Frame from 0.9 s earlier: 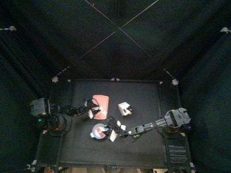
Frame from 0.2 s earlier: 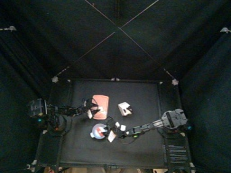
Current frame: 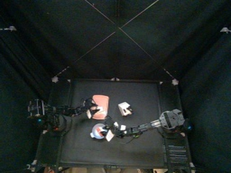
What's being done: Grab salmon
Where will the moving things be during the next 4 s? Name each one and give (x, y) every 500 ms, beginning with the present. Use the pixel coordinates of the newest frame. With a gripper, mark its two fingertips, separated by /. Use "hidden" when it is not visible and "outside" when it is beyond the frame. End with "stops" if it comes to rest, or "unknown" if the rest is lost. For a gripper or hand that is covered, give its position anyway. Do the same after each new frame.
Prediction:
robot's right gripper: (100, 133)/(104, 128) (99, 127)/(103, 123) (99, 127)/(104, 123) (96, 133)/(101, 127) (96, 134)/(101, 128) (96, 133)/(100, 128) (96, 133)/(101, 128) (96, 133)/(100, 129) (97, 130)/(101, 127)

